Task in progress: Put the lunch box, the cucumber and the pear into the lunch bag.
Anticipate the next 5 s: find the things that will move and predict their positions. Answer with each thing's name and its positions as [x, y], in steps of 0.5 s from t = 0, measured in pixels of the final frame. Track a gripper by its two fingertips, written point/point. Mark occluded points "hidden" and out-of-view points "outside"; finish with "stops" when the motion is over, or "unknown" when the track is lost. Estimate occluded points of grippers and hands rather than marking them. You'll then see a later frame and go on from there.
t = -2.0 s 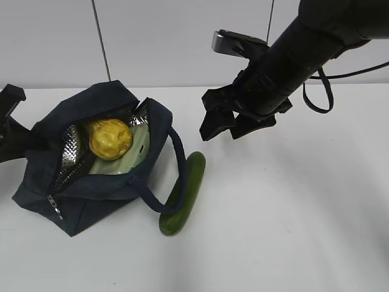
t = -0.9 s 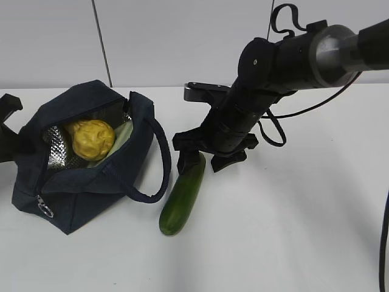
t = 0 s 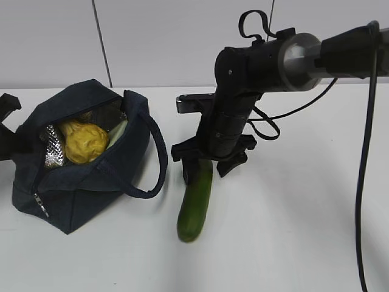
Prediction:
green cucumber: [196, 199] [213, 204] [221, 205] [226, 205] [227, 205] [226, 186] [225, 181] [215, 150] [182, 118] [128, 96] [101, 112]
robot's right gripper: [188, 178]/[217, 173] [198, 188]/[223, 182] [206, 190]/[226, 185] [208, 191]/[227, 185] [209, 191]/[226, 185] [210, 168]/[225, 163] [210, 166]/[225, 161] [202, 130]/[219, 126] [174, 100]/[191, 100] [121, 59]/[139, 66] [92, 87]/[109, 94]

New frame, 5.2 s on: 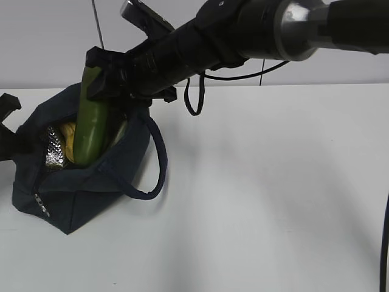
green cucumber: [92, 117] [96, 133] [98, 134] [100, 132] [106, 124] [122, 120] [150, 136] [177, 153] [183, 160] [198, 167] [208, 169]
navy zippered lunch bag: [81, 156] [81, 156] [81, 156] [81, 156] [87, 153] [113, 146] [150, 150] [186, 153] [191, 158] [202, 162] [209, 163]
yellow pear: [84, 142] [84, 142] [84, 142] [84, 142] [89, 138] [101, 130] hidden hidden hidden hidden hidden
pale green lunch box: [103, 153] [103, 153] hidden hidden [112, 155] [136, 147] [167, 150] [198, 152] [204, 156] [216, 158] [223, 158]
robot's left gripper: [32, 149]/[32, 149] [32, 148]/[32, 148] [32, 148]/[32, 148] [32, 147]/[32, 147] [36, 146]/[36, 146] [71, 120]/[71, 120] [144, 119]/[144, 119] [153, 132]/[153, 132] [152, 149]/[152, 149] [157, 153]/[160, 151] [162, 151]/[169, 145]
robot's right gripper: [92, 91]/[110, 97] [86, 100]/[113, 107] [102, 95]/[131, 97] [119, 132]/[146, 132] [137, 142]/[137, 142] [173, 109]/[174, 108] [215, 91]/[216, 91] [234, 94]/[234, 94] [235, 105]/[236, 105] [223, 111]/[247, 97] [224, 99]/[250, 85]

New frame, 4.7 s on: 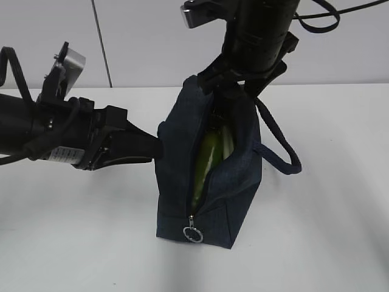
robot's left gripper: [156, 154]/[162, 150] [160, 162]/[168, 156] [131, 138]/[142, 140] [119, 133]/[130, 139] [119, 133]/[129, 139] [119, 133]/[129, 139] [119, 134]/[130, 140] [119, 134]/[130, 140] [119, 144]/[129, 152] [131, 164]/[141, 171] [152, 158]/[164, 168]
robot's right gripper: [222, 110]/[247, 96] [225, 85]/[252, 72] [219, 69]/[248, 58] [272, 103]/[301, 87] [292, 176]/[318, 154] [285, 243]/[306, 224] [261, 213]/[280, 198] [252, 233]/[270, 222] [240, 259]/[256, 241] outside/[250, 273] [221, 280]/[233, 258]

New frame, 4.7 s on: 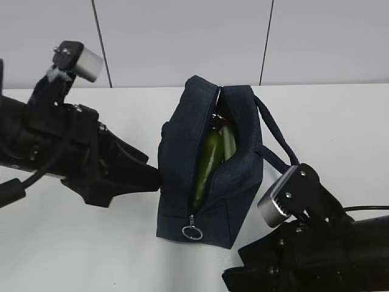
robot's left gripper: [148, 167]/[158, 178] [155, 161]/[167, 170] [167, 161]/[177, 167] [176, 162]/[177, 162] [179, 163]/[179, 164] stops
robot's right gripper: [227, 288]/[240, 265] [216, 277]/[229, 256] [211, 272]/[224, 251] [207, 263]/[219, 243] [197, 249]/[208, 232] [198, 240]/[208, 224] [194, 243]/[199, 235] [187, 242]/[187, 242] [186, 244]/[186, 244] [188, 228]/[188, 228] [195, 200]/[195, 200]

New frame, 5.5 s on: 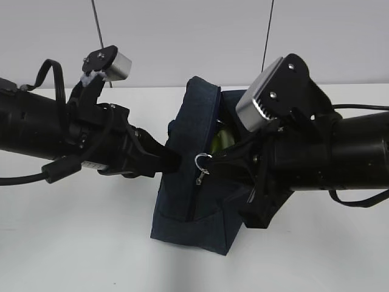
robot's left gripper: [180, 163]/[180, 163] [182, 161]/[182, 161] [179, 160]/[186, 162] [180, 171]/[189, 176] [190, 179]/[194, 181] [190, 190]/[190, 190] [188, 194]/[188, 194] [186, 199]/[186, 199] stops
robot's right gripper: [210, 167]/[210, 167] [220, 133]/[220, 133] [209, 136]/[209, 136] [208, 136]/[208, 136] [206, 135]/[206, 135] [204, 127]/[204, 127] [204, 117]/[204, 117] [215, 94]/[215, 94] [214, 81]/[214, 81] [225, 71]/[225, 71] [233, 72]/[233, 72]

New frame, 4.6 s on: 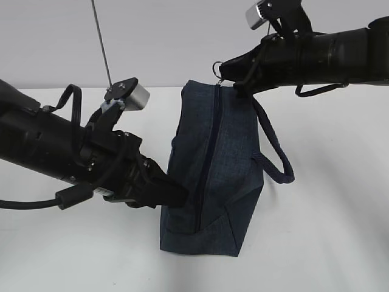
navy zippered lunch bag: [212, 169] [212, 170] [211, 171] [209, 170] [208, 170] [208, 170] [208, 170] [207, 170] [205, 170] stops
robot's left gripper: [186, 200]/[186, 200] [184, 202]/[184, 202] [171, 195]/[171, 195] [173, 182]/[178, 184] [162, 123]/[175, 122] [173, 69]/[187, 63] [194, 95]/[208, 90] [207, 100]/[208, 100] [207, 99]/[208, 98] [207, 99]/[208, 98] [205, 96]/[206, 96]
robot's right gripper: [225, 71]/[225, 71] [238, 75]/[238, 75] [247, 91]/[247, 91] [242, 93]/[242, 93] [242, 93]/[242, 93] [242, 92]/[242, 92] [242, 92]/[242, 92] [242, 91]/[242, 91] [243, 92]/[243, 92] [247, 97]/[247, 97] [242, 113]/[242, 113]

